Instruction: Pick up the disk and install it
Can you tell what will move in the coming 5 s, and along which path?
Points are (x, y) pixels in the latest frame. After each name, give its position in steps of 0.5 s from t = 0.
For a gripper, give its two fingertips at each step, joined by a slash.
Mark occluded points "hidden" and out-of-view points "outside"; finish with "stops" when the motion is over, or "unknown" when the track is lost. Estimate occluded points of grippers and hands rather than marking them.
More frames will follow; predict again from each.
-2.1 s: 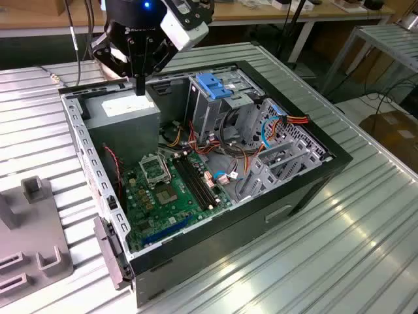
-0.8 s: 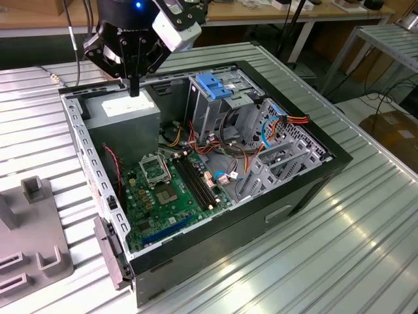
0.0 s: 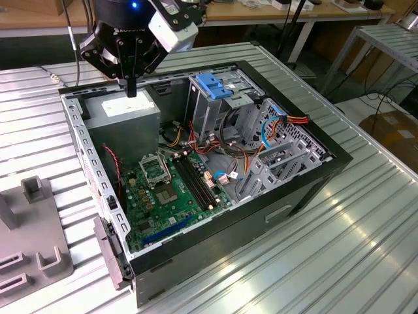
gripper: (134, 96)/(134, 96) (132, 96)/(132, 96) (130, 97)/(130, 97) (128, 97)/(128, 97) (126, 97)/(126, 97) (124, 98)/(124, 98) (122, 98)/(122, 98) (121, 99)/(120, 99) (119, 99)/(119, 99) (117, 99)/(117, 99) (115, 100)/(115, 100)

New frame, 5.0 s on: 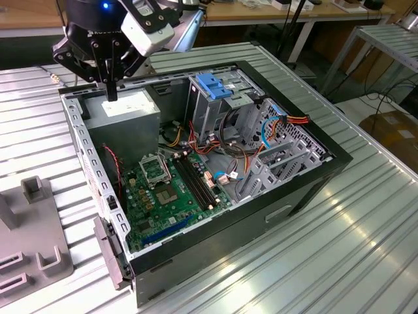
gripper: (115, 100)/(115, 100) (113, 100)/(113, 100) (112, 101)/(112, 101) (110, 101)/(110, 101) (109, 101)/(109, 101) (107, 102)/(107, 102) (103, 102)/(103, 102) (99, 103)/(99, 103) (95, 104)/(95, 104) (91, 105)/(91, 105) (87, 106)/(87, 106)

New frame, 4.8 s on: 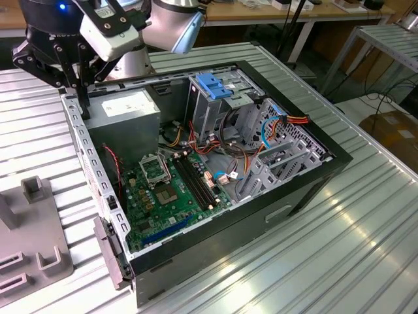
gripper: (89, 106)/(88, 106) (85, 106)/(85, 106) (81, 107)/(81, 107) (77, 108)/(77, 108) (74, 109)/(74, 109) (69, 110)/(69, 110) (65, 111)/(65, 111) (61, 112)/(61, 112) (54, 113)/(54, 113) (44, 113)/(43, 113) (26, 112)/(26, 112)

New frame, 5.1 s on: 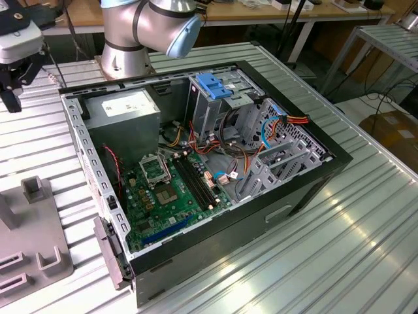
gripper: (21, 112)/(21, 112) outside outside outside outside outside outside outside outside stops

